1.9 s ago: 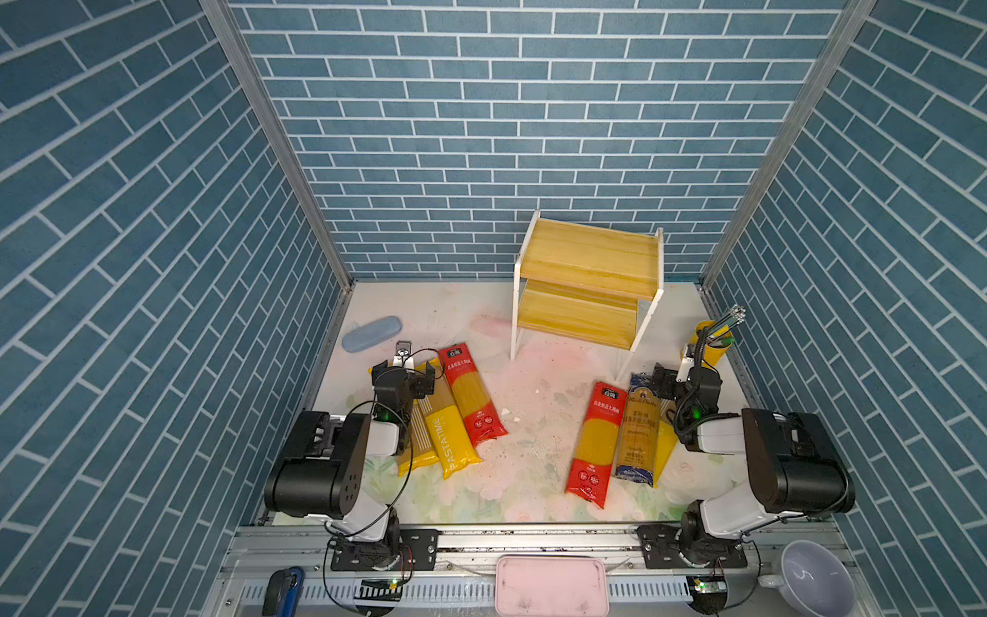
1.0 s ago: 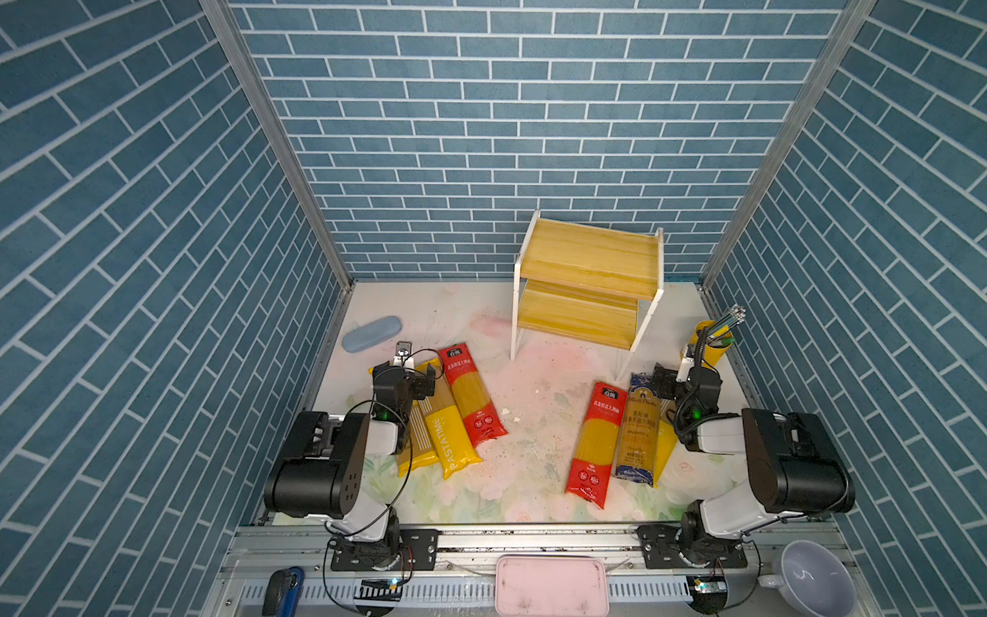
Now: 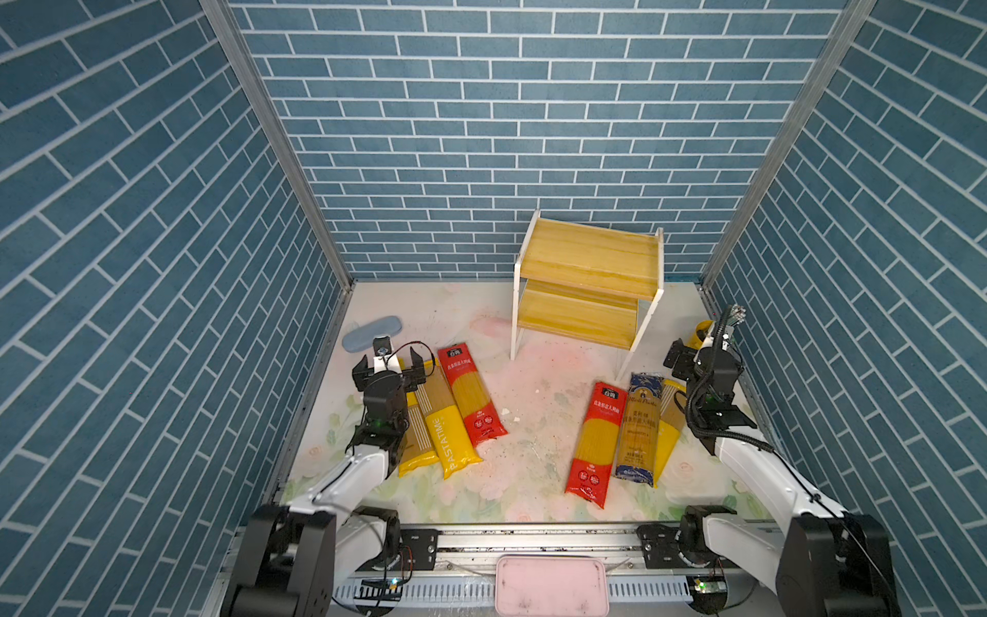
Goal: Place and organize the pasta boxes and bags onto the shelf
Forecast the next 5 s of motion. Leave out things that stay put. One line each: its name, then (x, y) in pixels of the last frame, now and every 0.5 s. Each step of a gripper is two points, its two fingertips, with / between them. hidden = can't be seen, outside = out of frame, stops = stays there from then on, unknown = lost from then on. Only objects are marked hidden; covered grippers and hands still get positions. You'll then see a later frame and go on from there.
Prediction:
red spaghetti bag: (597, 443) (597, 443) (597, 443) (597, 443) (597, 443) (597, 443) (593, 440) (581, 435) (574, 433) stops
robot's left gripper: (368, 357)/(410, 350) (362, 364)/(398, 343) (442, 376)/(474, 372) (513, 413)/(543, 421) (528, 413)/(557, 418) (533, 419)/(561, 424) (534, 417)/(562, 422) (533, 417)/(561, 422) (529, 420)/(555, 423) (535, 431)/(557, 434) (546, 435)/(561, 435)
robot's right gripper: (679, 342)/(721, 356) (675, 349)/(703, 365) (618, 387)/(644, 396) (599, 426)/(625, 432) (593, 438)/(611, 445) (597, 438)/(617, 450) (588, 435)/(611, 448) (573, 429)/(595, 431) (575, 431)/(598, 439) (584, 434)/(600, 445) (569, 422)/(579, 431)

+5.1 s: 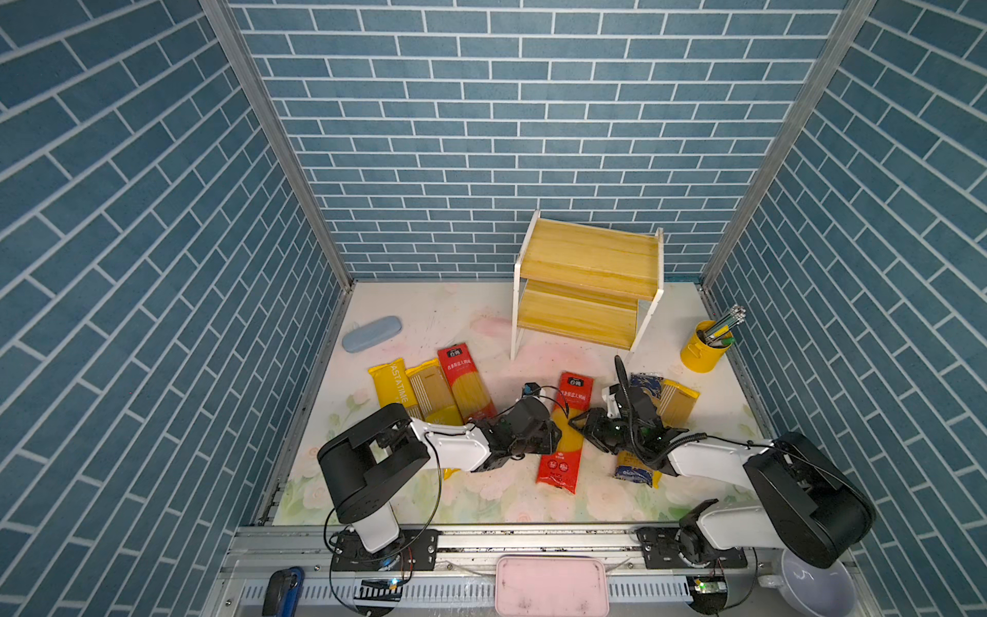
red spaghetti bag: (566, 430) (567, 429) (570, 428) (563, 422) (549, 413) (537, 407) (532, 404) (527, 400) stops
robot's left gripper: (547, 434)/(561, 435) (546, 426)/(560, 427) (523, 398)/(543, 398) (506, 404)/(529, 400) (524, 399)/(545, 392) (530, 391)/(544, 387) (531, 384)/(536, 381) (525, 377)/(529, 374) (527, 375)/(530, 373) (528, 370)/(532, 368) (524, 367)/(530, 363)
robot's right gripper: (569, 423)/(579, 431) (569, 422)/(572, 425) (574, 422)/(576, 424) (570, 416)/(572, 417) (549, 406)/(550, 407) (542, 399)/(542, 400) (540, 395)/(543, 400) (537, 397)/(540, 401) (532, 399)/(537, 403) (528, 398)/(533, 401) (528, 395)/(530, 397)

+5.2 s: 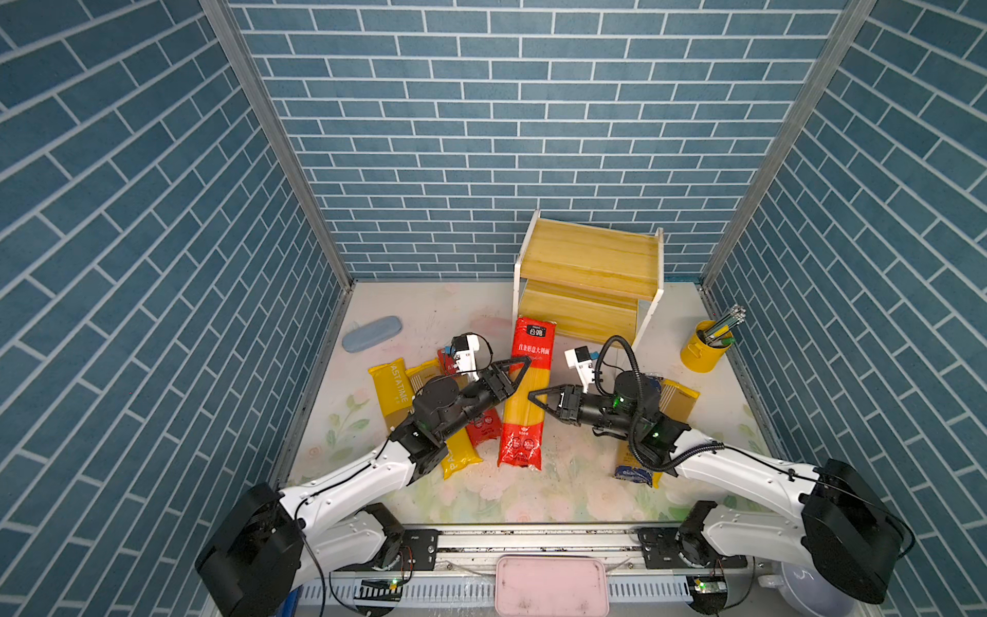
red spaghetti bag: (527, 393) (528, 378) (531, 353) (553, 295) (577, 237) (561, 245) stops
robot's left gripper: (521, 367)/(530, 360) (508, 361)/(519, 354) (499, 363)/(512, 356) (489, 371)/(510, 366) (512, 386)/(535, 383) stops
robot's right gripper: (530, 395)/(531, 396) (529, 381)/(530, 383) (532, 357)/(534, 359) (551, 304)/(553, 306) (576, 231)/(578, 234) (561, 243)/(563, 246) (557, 235)/(559, 239) (562, 231)/(569, 242) (579, 228)/(588, 239) (574, 236)/(582, 245) (564, 230)/(574, 238)

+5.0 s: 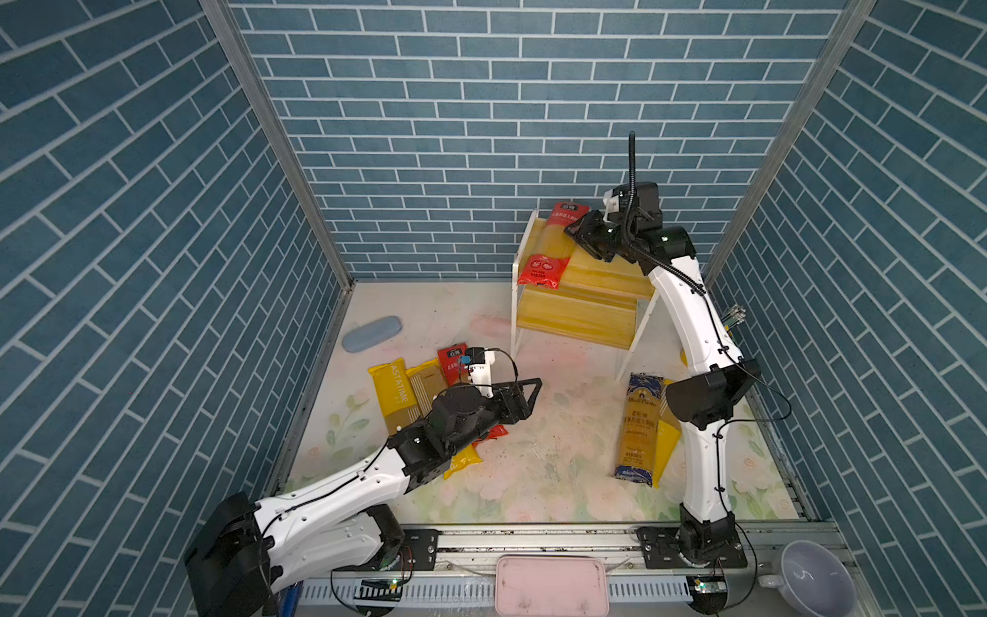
red spaghetti bag: (470, 393) (470, 393) (470, 393) (470, 393) (470, 393) (470, 393) (480, 400) (497, 413) stops
robot's left gripper: (516, 384)/(541, 382) (509, 383)/(536, 383) (483, 372)/(518, 376) (442, 403)/(476, 398) (452, 427)/(483, 420) (452, 423)/(481, 415) (452, 422)/(482, 414) (465, 419)/(494, 411) stops
robot's right gripper: (564, 230)/(574, 238) (570, 244)/(582, 252) (535, 319)/(550, 319) (507, 409)/(521, 403) (509, 416)/(523, 416) (493, 426)/(505, 428) (499, 425)/(500, 425) (528, 449)/(530, 450) (517, 426)/(529, 428) stops

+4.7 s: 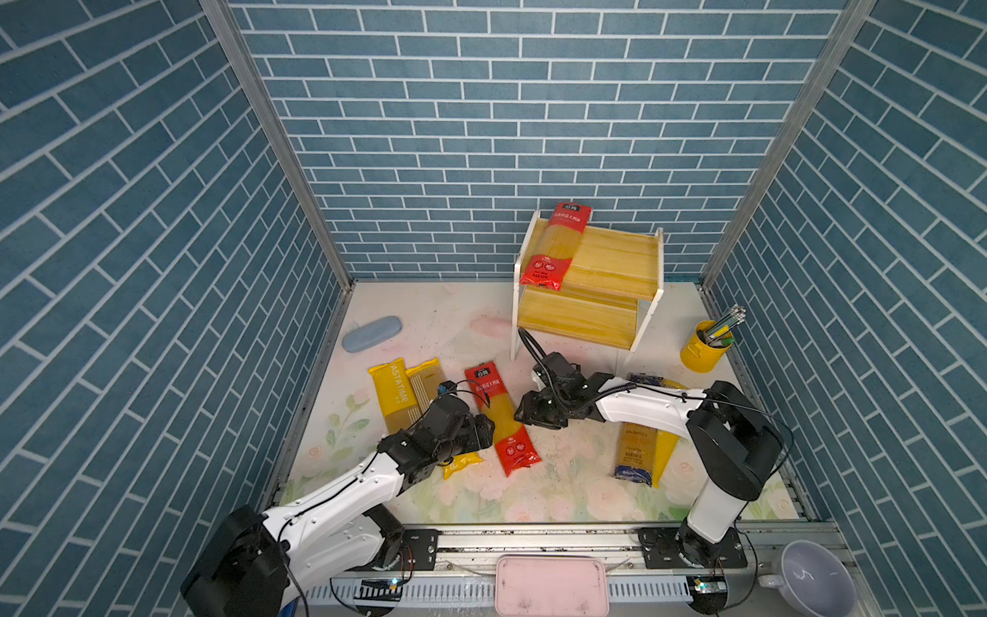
red spaghetti bag: (501, 416) (501, 417) (502, 417) (503, 418) (501, 417) (489, 410) (480, 401) (476, 392) (472, 381) stops
robot's left gripper: (466, 432)/(494, 426) (472, 420)/(500, 415) (467, 414)/(495, 407) (455, 411)/(482, 400) (461, 405)/(481, 391) (462, 400)/(477, 383) (461, 388)/(473, 372) (465, 374)/(474, 360) (465, 357)/(470, 350) (466, 352)/(469, 347) (470, 349)/(473, 344)
robot's right gripper: (516, 417)/(532, 421) (506, 422)/(520, 425) (503, 421)/(504, 422) (507, 423)/(509, 424) (503, 421)/(504, 422) (495, 420)/(497, 420) (482, 401)/(483, 401) (481, 398)/(482, 398) (478, 389)/(480, 389) stops

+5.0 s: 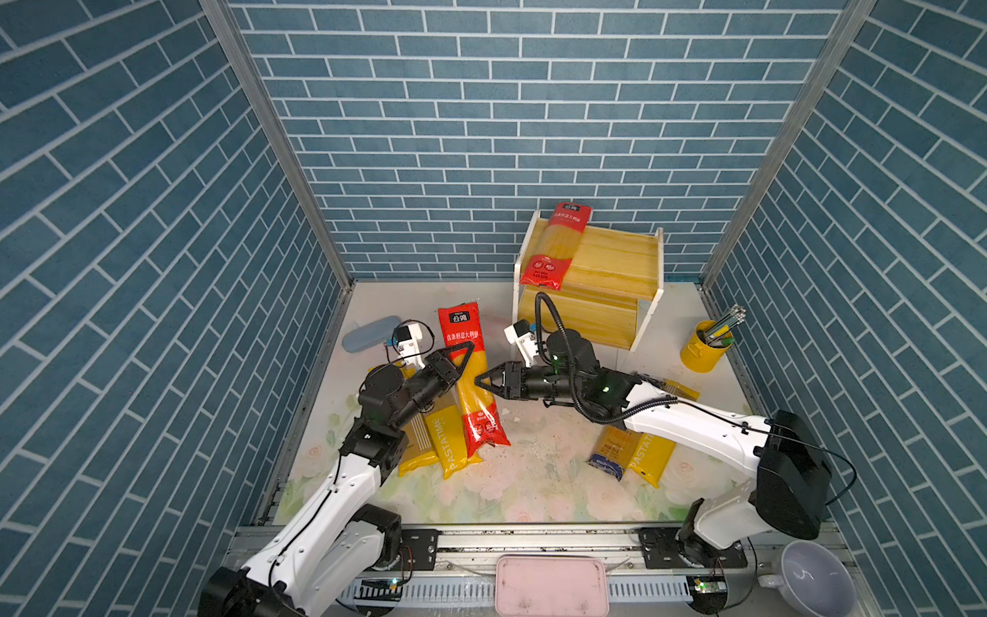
red spaghetti bag: (472, 376) (476, 374) (480, 372) (479, 373) (485, 364) (504, 342) (552, 267) (617, 228) (615, 234) (606, 247) (603, 252)
robot's left gripper: (470, 349)/(473, 344) (475, 348)/(478, 344) (477, 342)/(481, 338) (477, 341)/(484, 334) (477, 339)/(488, 330) (476, 335)/(488, 328) (471, 337)/(486, 332) (490, 353)/(511, 353) (500, 362)/(522, 363) stops
robot's right gripper: (475, 382)/(484, 383) (473, 383)/(486, 384) (473, 375)/(481, 376) (474, 376)/(479, 377) (476, 374)/(480, 375) (497, 348)/(501, 348) (538, 279)/(542, 281) (611, 225)/(615, 229) (606, 234)/(609, 240) (599, 246)/(602, 251) (596, 251)/(599, 257)

